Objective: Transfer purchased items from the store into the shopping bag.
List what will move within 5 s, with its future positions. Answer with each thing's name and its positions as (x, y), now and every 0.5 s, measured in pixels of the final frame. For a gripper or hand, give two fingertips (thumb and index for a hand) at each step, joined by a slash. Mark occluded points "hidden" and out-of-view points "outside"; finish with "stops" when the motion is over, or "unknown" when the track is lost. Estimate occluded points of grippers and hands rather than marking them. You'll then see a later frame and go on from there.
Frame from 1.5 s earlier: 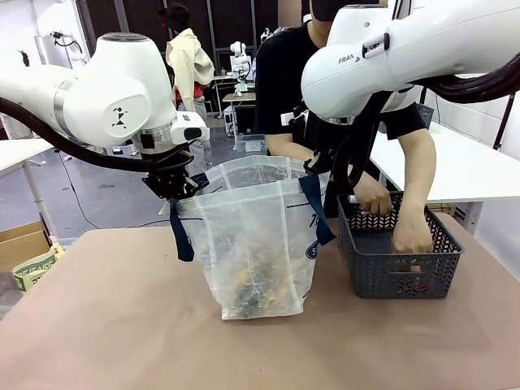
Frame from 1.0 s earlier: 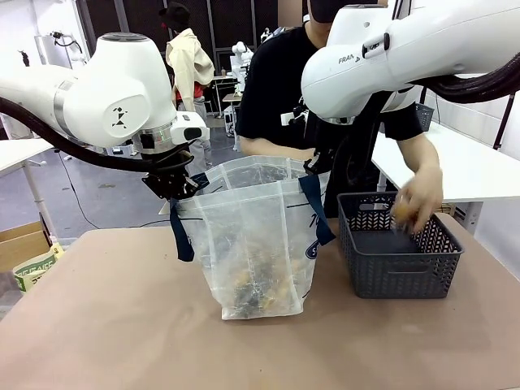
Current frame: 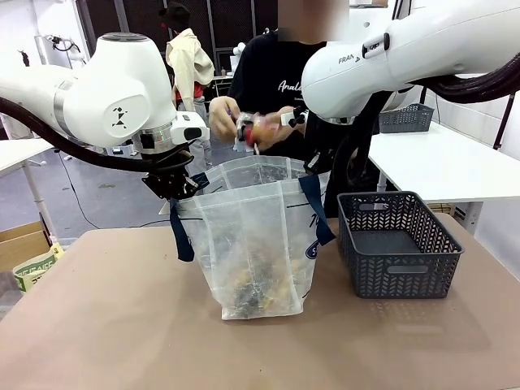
dark gray plastic basket: (398, 245) (398, 245) (398, 245) (398, 245) (398, 245) (398, 245) (398, 245) (398, 245) (410, 194) (426, 158) (445, 143)
small red and orange packaged item: (254, 130) (259, 180) (265, 231) (270, 281) stops
hand on the left: (237, 116)/(235, 135) outside outside outside outside outside outside outside outside outside (425, 137)/(441, 147)
hand on the right: (258, 119)/(253, 141) outside outside outside outside (365, 206)/(371, 215) (365, 201)/(370, 210) (377, 193)/(382, 206) (377, 159)/(382, 170) (387, 139)/(392, 147) (400, 138)/(407, 146)

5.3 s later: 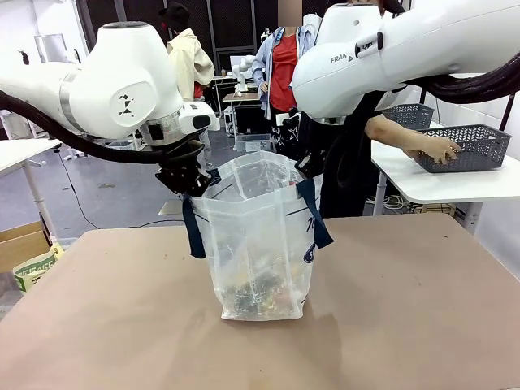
translucent shopping bag with navy handles: (258, 236) (260, 238) (261, 241) (262, 244) (264, 249) (267, 255) (268, 257) (268, 255) (268, 251) stops
dark gray plastic basket: (403, 118) (403, 118) (403, 118) (403, 118) (403, 118) (403, 118) (403, 118) (409, 121) (423, 130) (430, 135) (433, 135)
hand on the left: (447, 140)/(461, 149) (451, 141)/(465, 152) (392, 179)/(397, 189) (334, 217)/(330, 225) (344, 216)/(340, 225) (354, 216)/(350, 224) stops
hand on the right: (409, 148)/(418, 158) (412, 150)/(421, 159) outside outside outside outside outside outside (422, 127)/(416, 137) stops
robot's left gripper: (197, 208)/(196, 208) (214, 207)/(213, 207) (229, 206)/(229, 206) (239, 208)/(239, 208) (244, 204)/(243, 204) (253, 203)/(252, 203) (252, 203)/(252, 203) (261, 199)/(250, 202) (276, 190)/(248, 198) (281, 182)/(245, 194) (283, 177)/(247, 191)
robot's right gripper: (314, 193)/(313, 194) (301, 192)/(300, 192) (289, 192)/(289, 192) (286, 190)/(286, 190) (283, 193)/(283, 193) (270, 193)/(269, 193) stops

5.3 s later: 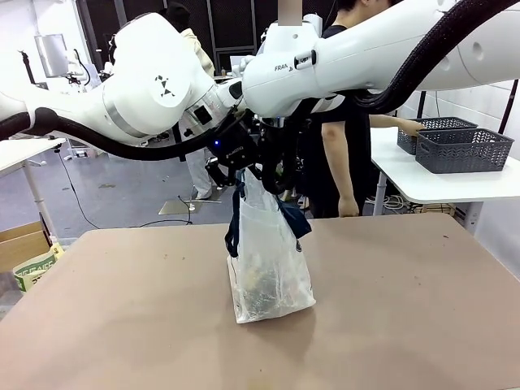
hand on the left: (357, 214)/(353, 223) (357, 214)/(353, 223) (352, 215)/(347, 224) (351, 215)/(346, 224) (353, 214)/(348, 223) (355, 214)/(351, 223) (335, 212)/(336, 218) (329, 200)/(333, 203) (325, 203)/(330, 204) (331, 212)/(339, 214) (337, 214)/(345, 218)
robot's left gripper: (284, 180)/(249, 195) (284, 199)/(248, 210) (275, 206)/(249, 211) (269, 206)/(259, 208) (264, 207)/(264, 207) stops
robot's right gripper: (268, 194)/(267, 194) (268, 194)/(267, 194) (269, 195)/(268, 195) (269, 194)/(269, 194) (269, 194)/(268, 194) (269, 194)/(268, 194) (269, 194)/(268, 194) (273, 189)/(261, 189) (298, 184)/(268, 179) (344, 178)/(311, 173) (353, 175)/(322, 171)

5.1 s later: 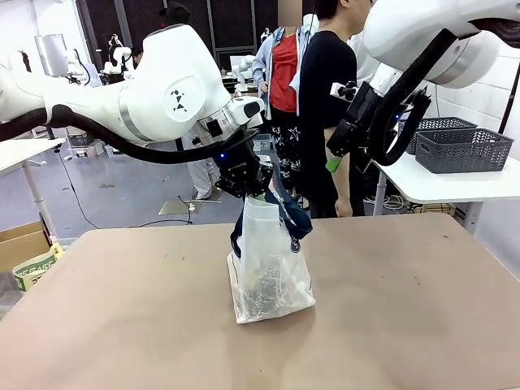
translucent shopping bag with navy handles: (271, 254) (271, 254) (271, 254) (271, 254) (269, 247) (244, 223) (190, 201) (123, 215) (75, 236) (58, 261) (58, 263)
small red and orange packaged item: (275, 284) (275, 284) (275, 284) (275, 284) (275, 276) (250, 256) (193, 237) (126, 256) (79, 280) (65, 306) (65, 308)
robot's left gripper: (264, 208)/(263, 208) (264, 208)/(263, 208) (264, 208)/(263, 208) (264, 208)/(263, 208) (261, 202)/(261, 202) (235, 173)/(235, 173) (183, 156)/(182, 156) (105, 165)/(104, 164) (58, 200)/(57, 199) (35, 226)/(34, 226) (36, 227)/(36, 226)
robot's right gripper: (353, 175)/(322, 171) (357, 173)/(326, 171) (358, 171)/(329, 170) (339, 154)/(325, 150) (338, 150)/(330, 151) stops

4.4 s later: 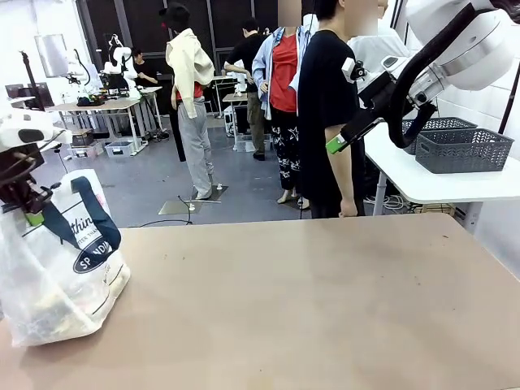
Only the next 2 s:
hand on the left: (340, 215)/(349, 219) (338, 216)/(347, 220) (337, 216)/(346, 220) (333, 217)/(341, 222) (323, 215)/(329, 219)
robot's left gripper: (37, 223)/(36, 223) (36, 227)/(36, 227) (38, 227)/(35, 226) (51, 218)/(30, 210) (63, 198)/(28, 187)

